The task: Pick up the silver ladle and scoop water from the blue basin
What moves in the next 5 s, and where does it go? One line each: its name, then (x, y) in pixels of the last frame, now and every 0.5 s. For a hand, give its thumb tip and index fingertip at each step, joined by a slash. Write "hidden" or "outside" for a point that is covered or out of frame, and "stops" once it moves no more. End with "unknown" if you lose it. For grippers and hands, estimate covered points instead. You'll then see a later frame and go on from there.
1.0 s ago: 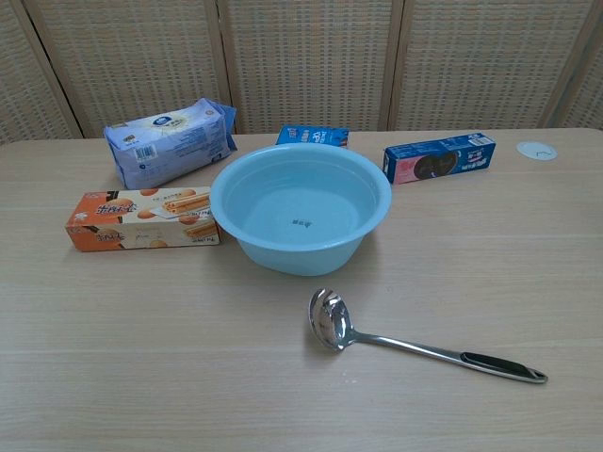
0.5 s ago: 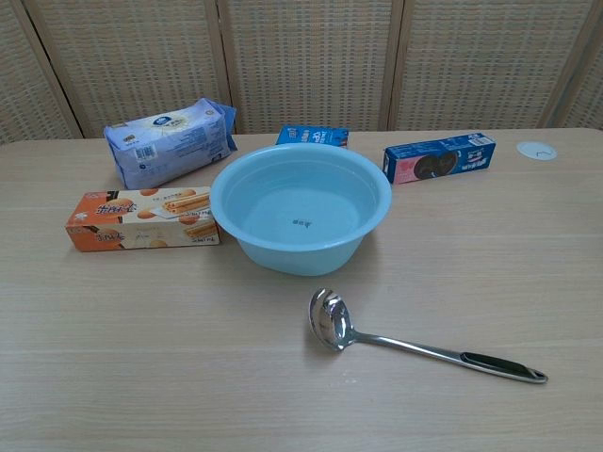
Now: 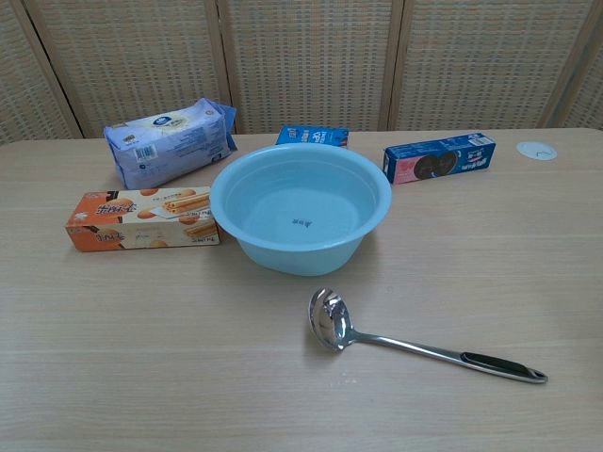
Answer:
silver ladle: (415, 347) (415, 347) (415, 347) (413, 341) (408, 331) (408, 331) (408, 331) (408, 331) (406, 332) (416, 320) (431, 281)
right robot hand: outside (551, 356)/(498, 303) (490, 373)/(449, 324) (481, 359)/(451, 316) (481, 339)/(454, 298) (472, 343)/(449, 308) (463, 340)/(448, 314) (461, 344)/(448, 321) (455, 337)/(447, 326) (470, 323)/(463, 309) (491, 283)/(480, 270)

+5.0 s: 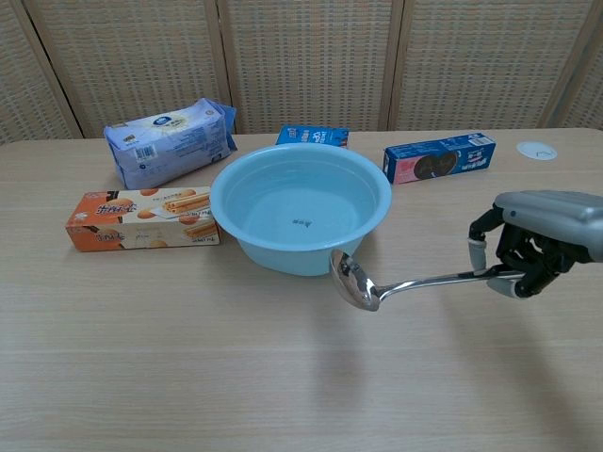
silver ladle: (431, 281) (399, 225) (354, 156) (347, 143) (350, 147) (343, 168) (339, 188) (336, 204) (334, 176) (335, 153) (341, 134)
right robot hand: (491, 283)/(480, 270) (463, 218)/(451, 206) (411, 136)/(401, 128) (394, 120)/(384, 114) (382, 122)/(372, 118) (368, 148)/(357, 145) (366, 172)/(356, 167) (370, 183)/(360, 177) (377, 154)/(366, 147) (383, 129)/(372, 121) (390, 108)/(380, 102)

